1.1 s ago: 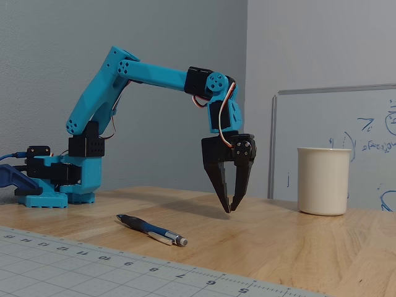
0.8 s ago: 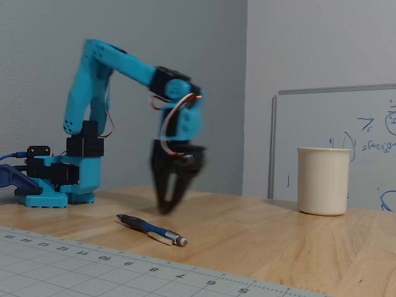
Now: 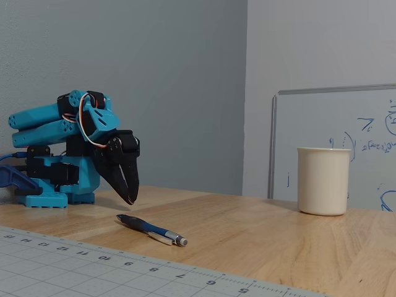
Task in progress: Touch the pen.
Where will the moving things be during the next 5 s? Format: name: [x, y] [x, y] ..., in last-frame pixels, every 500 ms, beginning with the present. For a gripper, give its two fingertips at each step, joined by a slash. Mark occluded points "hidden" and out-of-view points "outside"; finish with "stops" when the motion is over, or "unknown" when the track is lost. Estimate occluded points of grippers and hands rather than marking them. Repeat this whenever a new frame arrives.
black robot gripper: [131, 204]/[134, 202] [131, 204]/[134, 202] [131, 204]/[134, 202] [131, 204]/[134, 202] [131, 200]/[134, 198] [132, 195]/[135, 193] [147, 156]/[150, 153] [166, 147]/[168, 146] [171, 198]/[173, 197] [155, 217]/[157, 216] [148, 222]/[150, 220]

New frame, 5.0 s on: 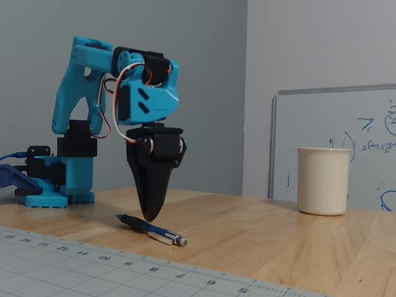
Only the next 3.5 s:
blue and black pen: [152, 230] [166, 228] stops
black robot gripper: [148, 222]/[150, 220] [155, 232]/[157, 230] [171, 225]/[173, 224] [174, 222]/[176, 221] [175, 222]/[177, 221] [176, 225]/[178, 223] [178, 228]/[179, 226] [178, 228]/[179, 226]

